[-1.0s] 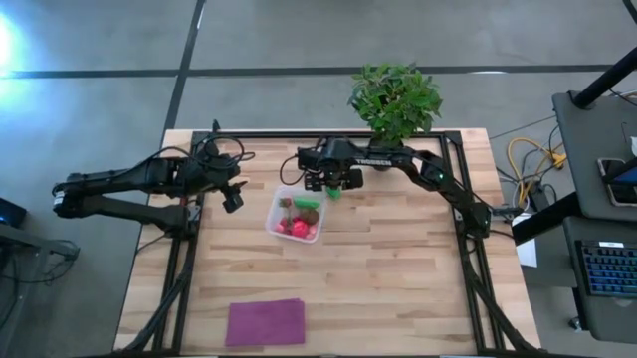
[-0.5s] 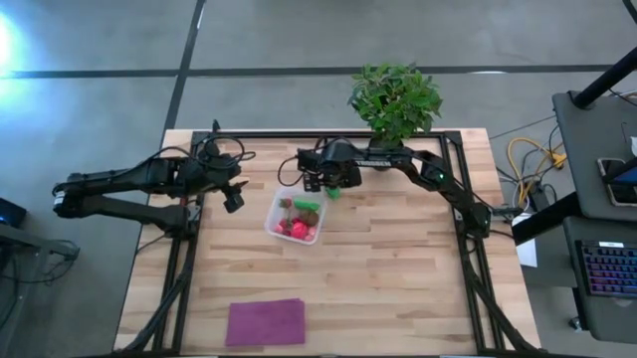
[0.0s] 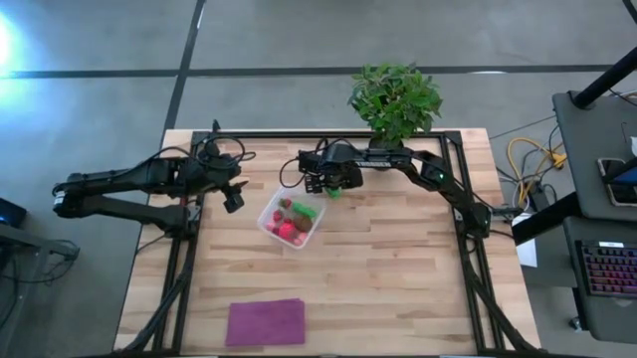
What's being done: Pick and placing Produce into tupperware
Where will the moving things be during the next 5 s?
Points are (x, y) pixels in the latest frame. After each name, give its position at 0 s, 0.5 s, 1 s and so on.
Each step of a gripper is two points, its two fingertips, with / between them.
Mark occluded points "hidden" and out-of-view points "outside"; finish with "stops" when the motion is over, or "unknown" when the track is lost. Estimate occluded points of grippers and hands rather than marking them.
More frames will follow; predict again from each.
green lime: (333, 191) (333, 191) (333, 191) (334, 190) hidden hidden (288, 214) stops
robot's left gripper: (241, 168)/(247, 180) (242, 168)/(248, 181) (242, 168)/(248, 180) (242, 168)/(248, 180) (242, 168)/(248, 180) (235, 165)/(241, 177) (231, 164)/(238, 176) (231, 164)/(238, 176) (238, 190)/(235, 203) (212, 189)/(206, 202) (208, 192)/(202, 205)
robot's right gripper: (321, 190)/(340, 188) (323, 190)/(341, 186) (322, 190)/(341, 186) (325, 189)/(338, 187) (297, 184)/(311, 180) (288, 224)/(301, 217) (283, 217)/(302, 205) (281, 181)/(296, 164) (257, 222)/(259, 203) (323, 211)/(320, 190) (379, 216)/(373, 194)

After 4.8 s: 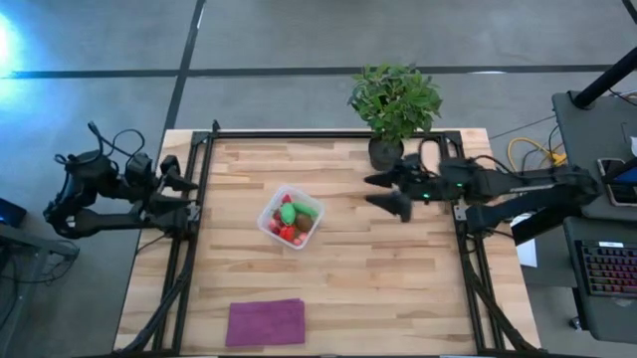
robot's left gripper: (207, 187)/(201, 200) (205, 191)/(199, 203) (222, 193)/(219, 205) (236, 198)/(235, 209) (242, 201)/(243, 210) (247, 210)/(249, 219) stops
robot's right gripper: (362, 199)/(362, 182) (393, 218)/(386, 196) (403, 222)/(394, 199) (405, 225)/(396, 203) (399, 221)/(394, 199) stops

